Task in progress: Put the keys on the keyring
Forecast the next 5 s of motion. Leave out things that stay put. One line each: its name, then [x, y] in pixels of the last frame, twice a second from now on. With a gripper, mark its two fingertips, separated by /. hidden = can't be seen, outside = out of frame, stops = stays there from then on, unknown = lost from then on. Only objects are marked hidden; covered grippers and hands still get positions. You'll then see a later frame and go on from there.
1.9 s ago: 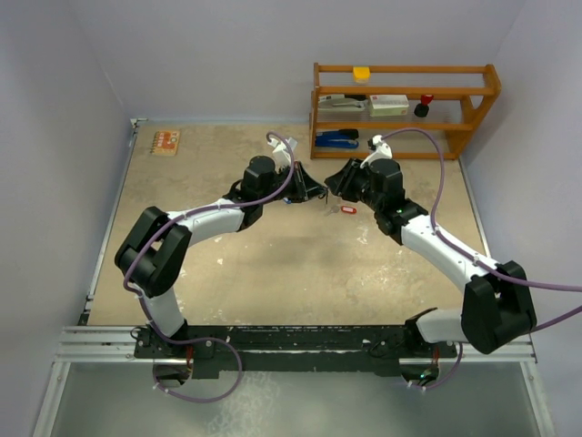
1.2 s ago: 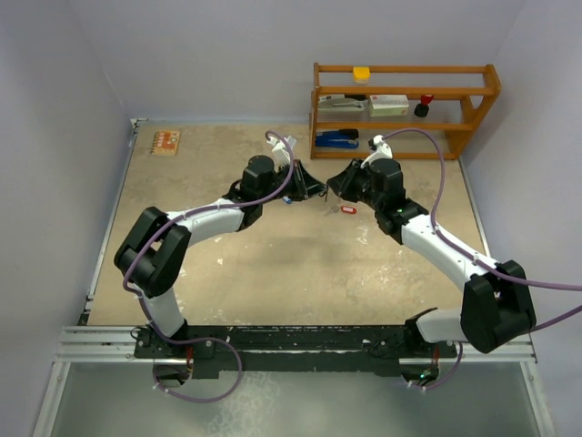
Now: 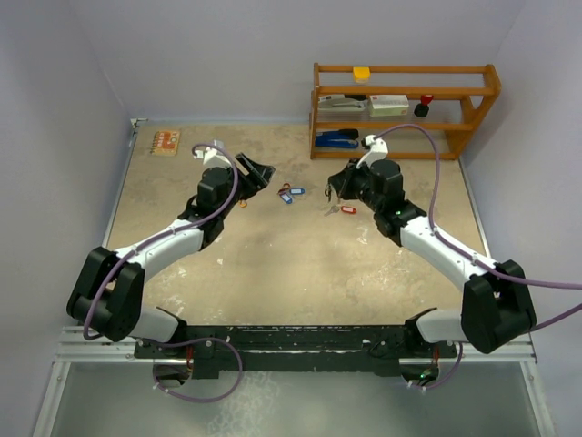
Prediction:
black carabiner keyring: [328, 190] [324, 196] [308, 204] [292, 216] [288, 227] stops
key with yellow tag: [329, 198] [326, 203] [308, 207] [291, 212] [288, 216] stops
key with black tag: [330, 192] [326, 198] [310, 206] [299, 218] [300, 226] stops
robot's left gripper: [258, 177]/[273, 168] [258, 176]/[272, 167] [247, 179]/[261, 169] [240, 180]/[253, 169] [239, 181]/[252, 170] [229, 197]/[247, 185] [223, 205]/[242, 194] [223, 208]/[242, 198] [226, 208]/[246, 199] [229, 203]/[247, 196] [233, 202]/[246, 197]
robot's right gripper: [330, 178]/[330, 178] [327, 185]/[327, 185] [302, 188]/[303, 188] [292, 204]/[293, 204] [296, 207]/[314, 201] [314, 192]/[338, 188] [316, 192]/[340, 189] [317, 192]/[342, 189] [319, 191]/[343, 188] stops

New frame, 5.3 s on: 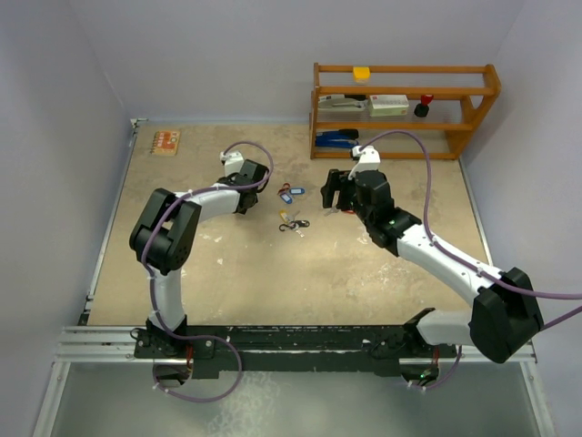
robot's left gripper: [234, 201]/[244, 198] [238, 199]/[239, 199] [244, 195]/[246, 194] [282, 187]/[283, 187] [289, 189]/[290, 189] [290, 188]/[291, 188] [290, 189]/[291, 189] stops
robot's right gripper: [323, 188]/[348, 186] [323, 188]/[348, 186] [327, 193]/[351, 192] [330, 196]/[349, 195] [333, 195]/[348, 195] [334, 189]/[345, 189] [334, 184]/[343, 184] [334, 187]/[342, 186] [336, 187]/[340, 187] [338, 186]/[339, 186] [343, 178]/[343, 178]

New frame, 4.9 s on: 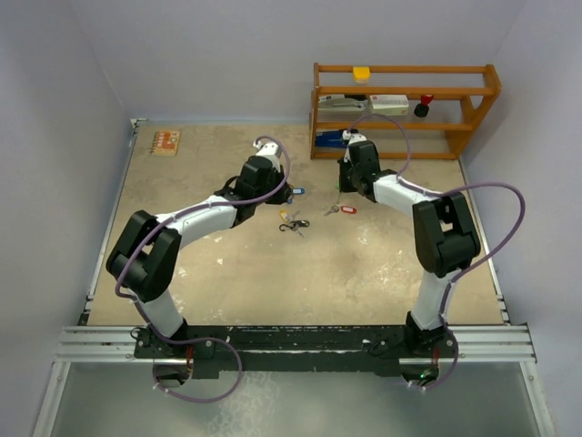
orange carabiner keyring: [292, 189] [298, 194] [303, 195] [306, 193] [306, 193] [306, 193] [306, 193] stops
key with green tag: [338, 191] [335, 185] [327, 189] [314, 197] [309, 200] [308, 200] [305, 202] [302, 206] stops
robot's left gripper: [291, 191]/[292, 192] [298, 192]/[299, 192] [304, 193]/[305, 193] [308, 193]/[309, 193] [307, 193]/[309, 193] [307, 192]/[308, 193] [307, 192]/[308, 192] [305, 191]/[306, 191] stops
robot's right gripper: [342, 183]/[342, 183] [339, 173]/[339, 173] [327, 181]/[327, 181] [310, 192]/[310, 192] [311, 192]/[311, 192] [309, 194]/[309, 194] [308, 199]/[308, 199] [310, 205]/[318, 198] [329, 203]/[340, 199] [338, 209]/[351, 206] [334, 204]/[344, 202]

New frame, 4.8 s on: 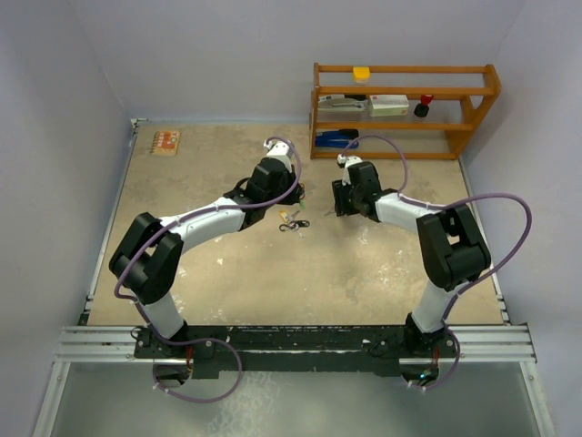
orange carabiner keyring: [302, 191] [302, 191] [302, 191] [302, 191] [302, 191] [302, 191] [302, 191] [305, 191] [309, 192] [314, 192] [319, 193]
key with green tag: [300, 205] [300, 205] [299, 204] [299, 204] [299, 204] [299, 204] [299, 204] [302, 203] [306, 204] [311, 205] [316, 206]
key with red tag: [342, 210] [342, 210] [342, 210] [342, 210] [342, 211] [344, 214] [345, 209] [342, 205] [337, 204] [331, 203] [325, 202]
robot's left gripper: [301, 190]/[303, 190] [301, 190]/[302, 190] [301, 189]/[302, 190] [301, 189]/[302, 190] [301, 190]/[302, 190] [301, 189]/[302, 190] [301, 189]/[302, 190] [304, 189]/[305, 189] [310, 190]/[312, 190] [316, 191]/[317, 191] [320, 193]/[321, 193]
robot's right gripper: [336, 208]/[348, 205] [335, 203]/[344, 201] [336, 203]/[342, 202] [335, 204]/[340, 203] [337, 206]/[341, 205] [341, 207]/[341, 207] [343, 198]/[343, 198] [342, 195]/[342, 195] [329, 195]/[329, 195] [324, 193]/[324, 193] [321, 193]/[321, 193]

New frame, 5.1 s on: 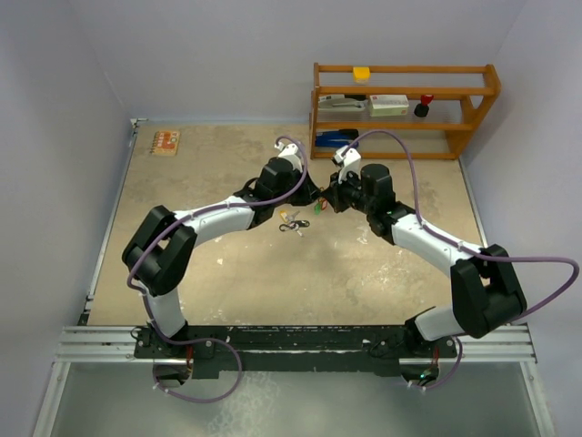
orange carabiner keyring: [320, 193] [320, 193] [321, 193] [320, 193] [315, 191] [302, 187] [284, 184] [268, 184] [255, 185] [250, 186] [251, 190]
key with green tag: [317, 207] [318, 206] [318, 205] [317, 205] [311, 203] [298, 200] [281, 197] [265, 197] [252, 198] [249, 198] [250, 203]
key with red tag: [324, 202] [322, 204] [320, 206] [318, 208] [310, 206] [297, 203] [282, 200] [266, 199] [253, 201] [250, 201] [250, 205]
robot's left gripper: [321, 194]/[322, 194] [322, 194]/[323, 194] [322, 194]/[323, 194] [321, 193]/[322, 193] [315, 191]/[317, 191] [302, 184]/[303, 184] [283, 182]/[284, 182] [266, 180]/[267, 179] [250, 183]/[251, 183] [247, 185]/[248, 183] [245, 187]/[249, 184]
robot's right gripper: [321, 193]/[321, 193] [320, 192]/[320, 192] [320, 192]/[320, 192] [334, 190]/[348, 186] [345, 183]/[376, 184] [351, 191]/[382, 197] stops

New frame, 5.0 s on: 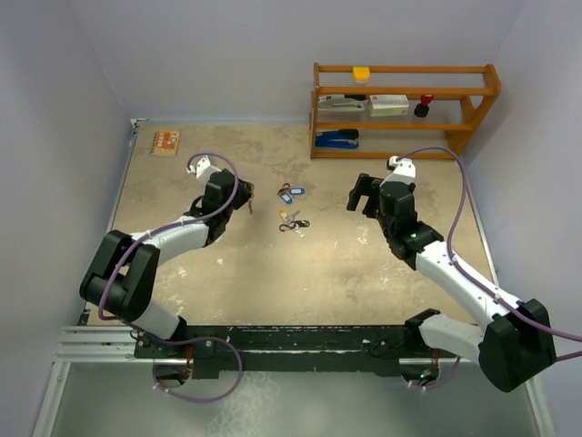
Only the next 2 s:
orange carabiner keyring: [251, 190] [257, 199] [260, 203] stops
key with red tag: [250, 207] [257, 213] [260, 217] stops
robot's left gripper: [245, 187]/[249, 184] [239, 194]/[251, 184] [219, 183]/[233, 168] [178, 197]/[191, 176] [175, 198]/[187, 176]
robot's right gripper: [352, 192]/[383, 197] [352, 192]/[382, 197] [359, 193]/[389, 201] [368, 197]/[397, 210] [369, 195]/[397, 209]

